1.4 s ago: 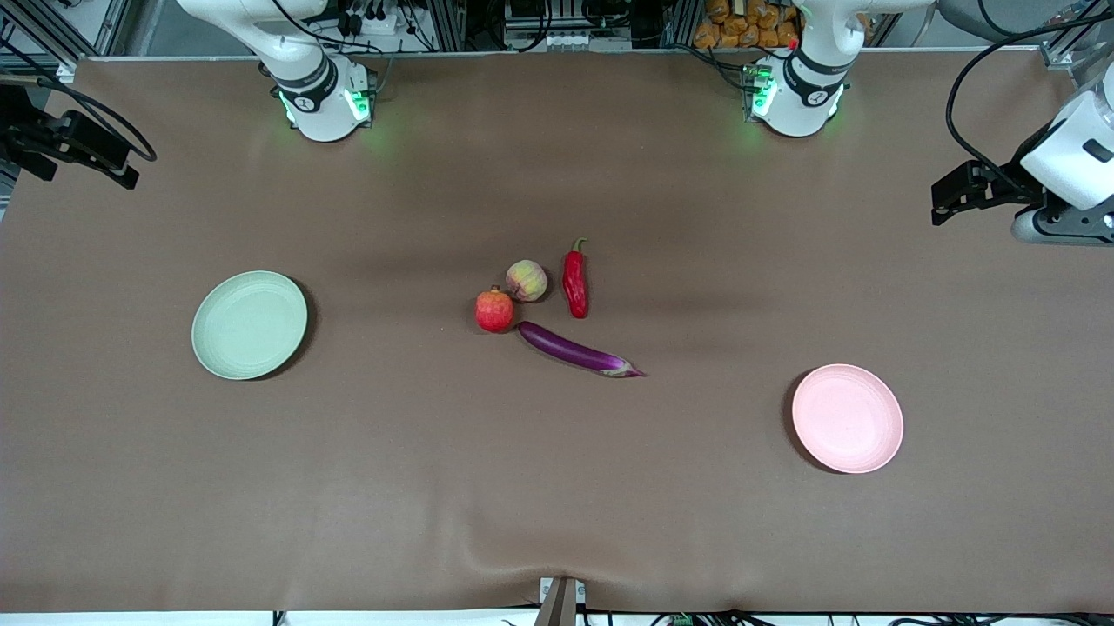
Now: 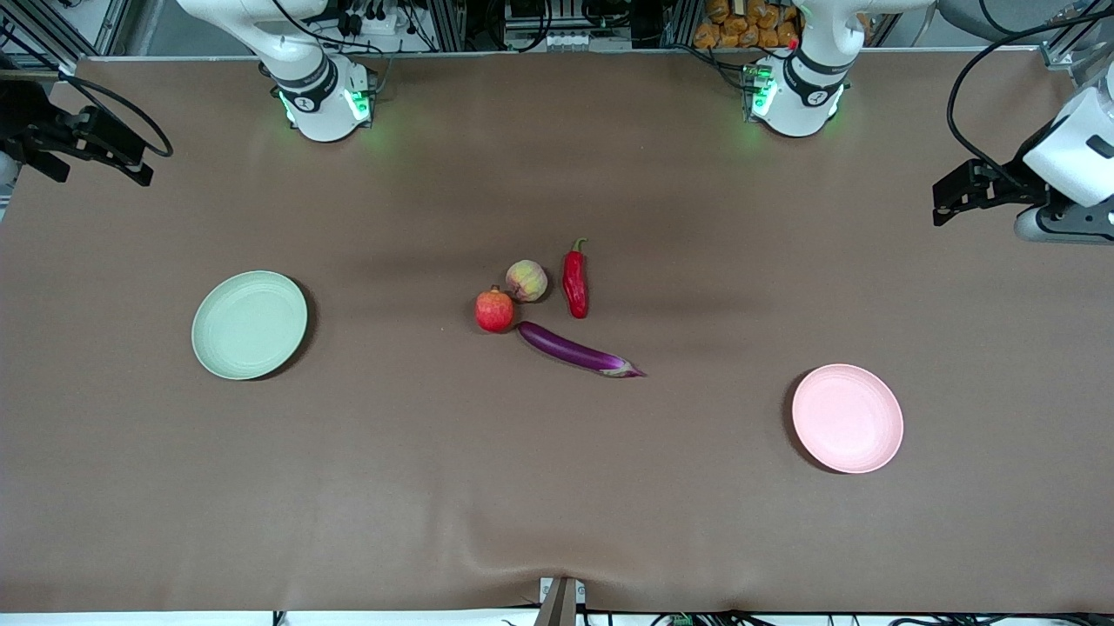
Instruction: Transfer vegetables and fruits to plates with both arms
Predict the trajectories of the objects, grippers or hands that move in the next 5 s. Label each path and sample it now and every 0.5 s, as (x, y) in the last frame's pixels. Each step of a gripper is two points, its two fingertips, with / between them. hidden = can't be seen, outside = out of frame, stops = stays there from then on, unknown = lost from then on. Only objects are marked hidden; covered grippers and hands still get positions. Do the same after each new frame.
purple eggplant: (578, 353) (578, 353) (578, 353) (578, 353) (578, 353) (578, 353) (579, 351) (579, 350) (586, 351) (638, 367) (750, 389)
robot's left gripper: (937, 221)/(1013, 225) (901, 229)/(976, 235) (764, 272)/(827, 267) (669, 303)/(723, 289) (600, 343)/(644, 319) (575, 359)/(608, 328) (566, 362)/(594, 329) (575, 365)/(597, 339) (583, 361)/(594, 348) (622, 384)/(634, 368) (753, 409)/(765, 392)
robot's right gripper: (80, 180)/(154, 183) (80, 181)/(155, 182) (80, 181)/(154, 183) (78, 182)/(152, 183) (78, 182)/(151, 184) (83, 182)/(158, 183) (84, 182)/(158, 183) (85, 181)/(159, 182) (91, 182)/(164, 183) (145, 219)/(215, 217) (235, 288)/(298, 280)

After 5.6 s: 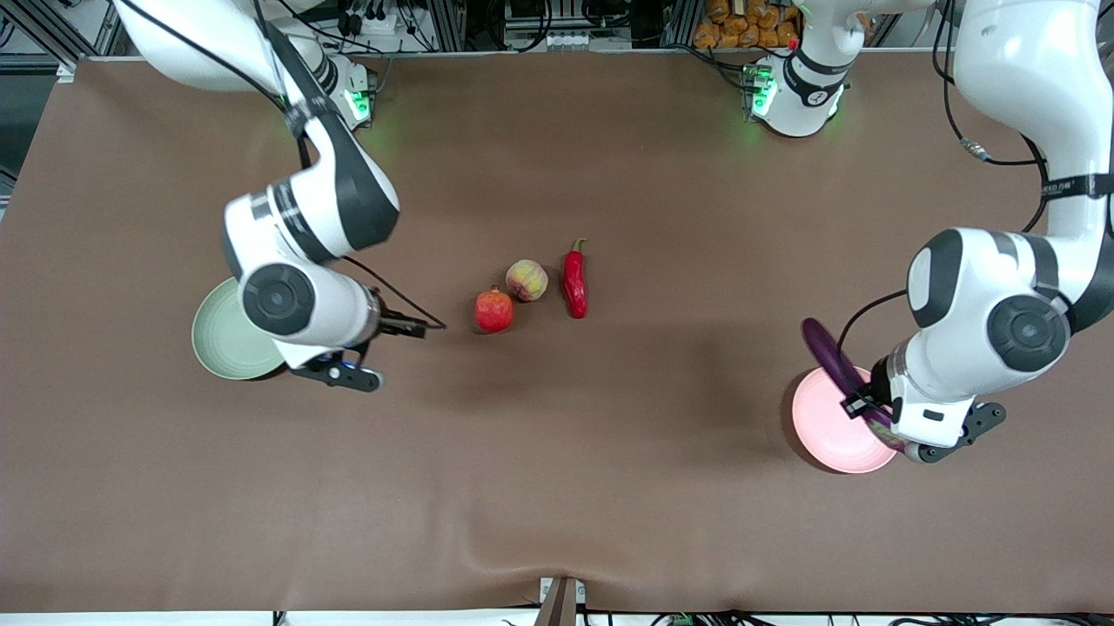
purple eggplant: (851, 388) (877, 388) (871, 399) (864, 411) (858, 415) (853, 415) stops
red pomegranate: (494, 311) (494, 311) (491, 312) (487, 313) (436, 318) (353, 328) (271, 337) (233, 336) (214, 332) (223, 339) hidden
robot's left gripper: (848, 405)/(865, 395) (871, 398)/(890, 395) (860, 409)/(879, 409) (857, 425)/(876, 425) (845, 429)/(895, 429) (852, 437)/(907, 437) (747, 396)/(802, 392) (608, 321)/(659, 315) (553, 285)/(599, 277) (555, 286)/(598, 278) (564, 281)/(589, 275)
robot's right gripper: (362, 316)/(415, 328) (441, 327)/(482, 351) (469, 308)/(506, 334) (475, 309)/(503, 330) (408, 326)/(440, 347) (282, 341)/(318, 355) (247, 350)/(284, 357) (218, 348)/(253, 348) (201, 343)/(240, 342) (210, 344)/(253, 341) (254, 338)/(298, 347)

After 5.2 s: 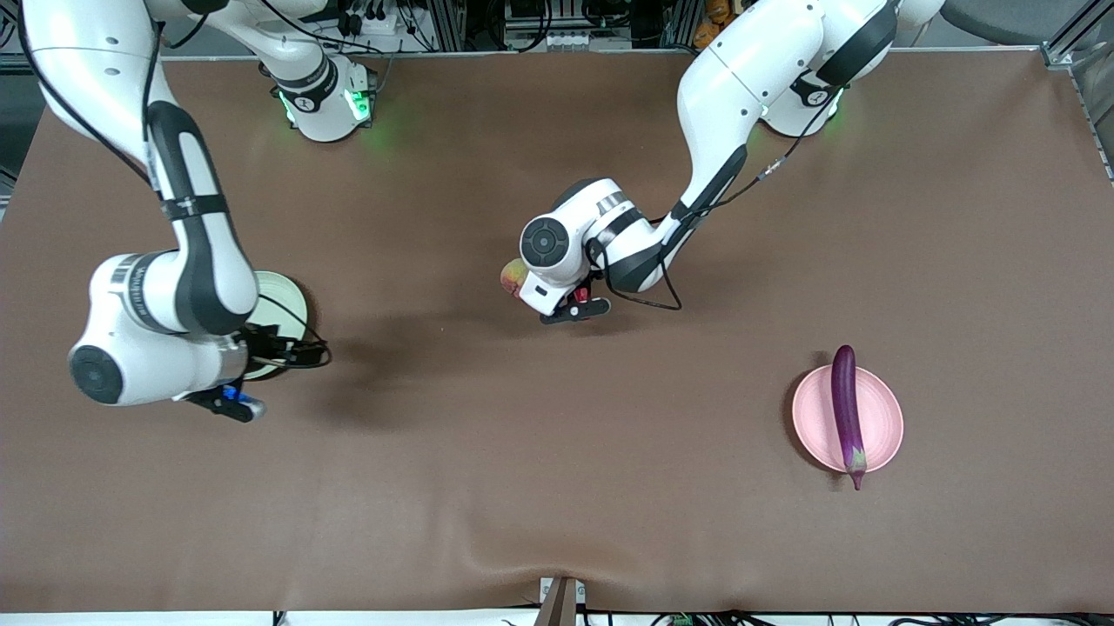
red chili pepper: (574, 282) (616, 315) (745, 362) (857, 393) (876, 408) (882, 414) (876, 414) (863, 416) stops
yellow-green peach: (520, 278) (520, 278) (520, 278) (520, 278) (520, 278) (517, 281) (484, 291) (349, 319) (316, 326) (283, 332) (272, 334)
robot's left gripper: (569, 282)/(587, 278) (578, 312)/(598, 306) (735, 372)/(752, 357) (885, 410)/(898, 392) (889, 415)/(910, 407) (873, 414)/(895, 411) (866, 416)/(887, 413) (855, 416)/(897, 412) (870, 429)/(923, 423) (915, 413)/(976, 403) (911, 343)/(976, 334)
robot's right gripper: (281, 333)/(324, 347) (348, 311)/(389, 332) (437, 280)/(476, 306) (514, 258)/(548, 285) (513, 260)/(546, 285) (507, 272)/(535, 295) (474, 284)/(506, 307) (312, 321)/(351, 334) (258, 331)/(297, 338) (251, 335)/(288, 340) (230, 348)/(276, 353)

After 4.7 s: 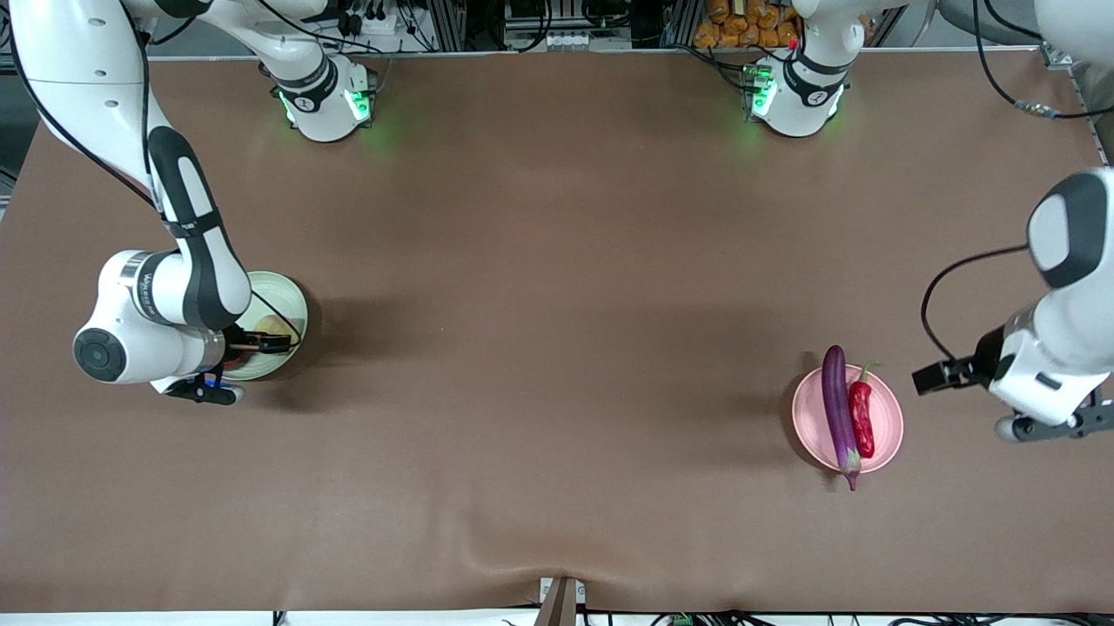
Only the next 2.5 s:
robot's left gripper: (921, 392)/(984, 381) (906, 314)/(974, 308) (923, 246)/(997, 246) (938, 219)/(1015, 220) (939, 210)/(1016, 211) (944, 208)/(1021, 208)
robot's right gripper: (248, 335)/(290, 341) (206, 359)/(257, 363) (153, 335)/(213, 333) (41, 196)/(116, 190) (69, 176)/(140, 172) (41, 169)/(118, 169)

